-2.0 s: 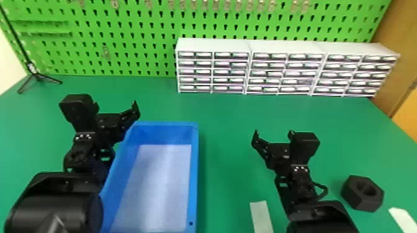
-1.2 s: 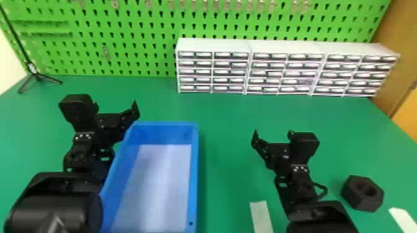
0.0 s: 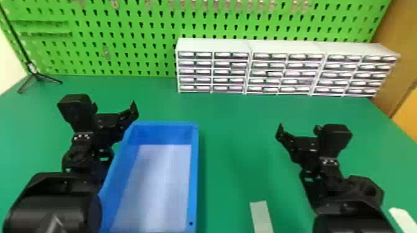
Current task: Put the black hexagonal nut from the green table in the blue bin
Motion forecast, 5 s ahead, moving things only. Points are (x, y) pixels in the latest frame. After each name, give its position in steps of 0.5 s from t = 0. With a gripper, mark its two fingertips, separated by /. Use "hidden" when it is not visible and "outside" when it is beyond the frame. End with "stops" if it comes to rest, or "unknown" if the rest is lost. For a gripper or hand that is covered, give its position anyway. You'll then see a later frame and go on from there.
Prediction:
robot's left gripper: (95, 103)/(131, 102) (92, 104)/(129, 102) (90, 104)/(127, 102) (88, 104)/(126, 102) (87, 103)/(124, 102) stops
robot's right gripper: (282, 123)/(314, 126) (316, 130)/(351, 133) (341, 143)/(379, 145) (372, 158)/(414, 159) (391, 176)/outside (386, 194)/outside (388, 198)/outside (393, 198)/outside (392, 198)/outside (391, 197)/outside (391, 202)/outside

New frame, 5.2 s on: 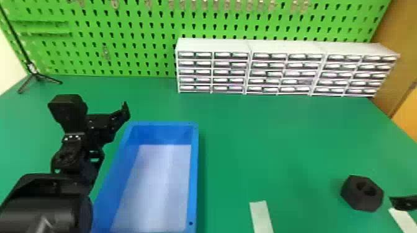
black hexagonal nut: (362, 193) (362, 193) (362, 193) (362, 193) (362, 193) (362, 193) (362, 193) (362, 194) (362, 192) (361, 193) (360, 173)
robot's right gripper: (391, 202)/outside (390, 203)/outside (385, 198)/outside (376, 188)/(409, 180) (374, 187)/(405, 179) (361, 185)/(391, 177) (360, 189)/(390, 182) (361, 190)/(381, 185) (366, 189)/(372, 188) (365, 190)/(371, 189) (367, 184)/(373, 182)

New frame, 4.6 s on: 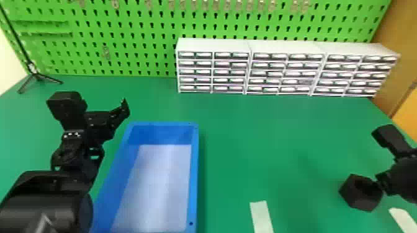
black hexagonal nut: (361, 193) (360, 168) (359, 144) (328, 115) (280, 100) (236, 97) (197, 113) (172, 133) (161, 152) (157, 163) (159, 162)
robot's right gripper: (366, 190)/(371, 189) (368, 180)/(373, 179) (368, 146)/(374, 145) (332, 112)/(336, 110) (283, 93)/(287, 91) (239, 92)/(243, 90) (199, 106)/(202, 103) (176, 127)/(180, 123) (164, 145)/(167, 141) (161, 157)/(164, 153) (157, 159)/(169, 148)

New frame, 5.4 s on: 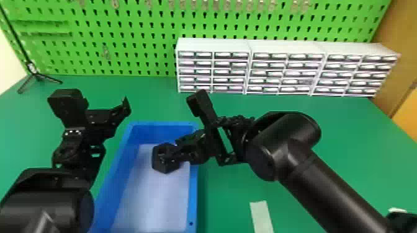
robot's left gripper: (85, 99)/(123, 98) (85, 100)/(123, 98) (84, 99)/(121, 98) (83, 99)/(121, 97) (84, 98)/(122, 96) (86, 99)/(124, 97) (91, 101)/(128, 100) (92, 103)/(129, 102) stops
robot's right gripper: (159, 159)/(174, 145) (162, 155)/(177, 141) (180, 128)/(196, 117) (221, 98)/(240, 90) (256, 89)/(279, 85) (266, 92)/(291, 90) (269, 100)/(296, 99) (268, 107)/(295, 107) (270, 109)/(298, 109) (272, 109)/(299, 109) (275, 109)/(302, 109)

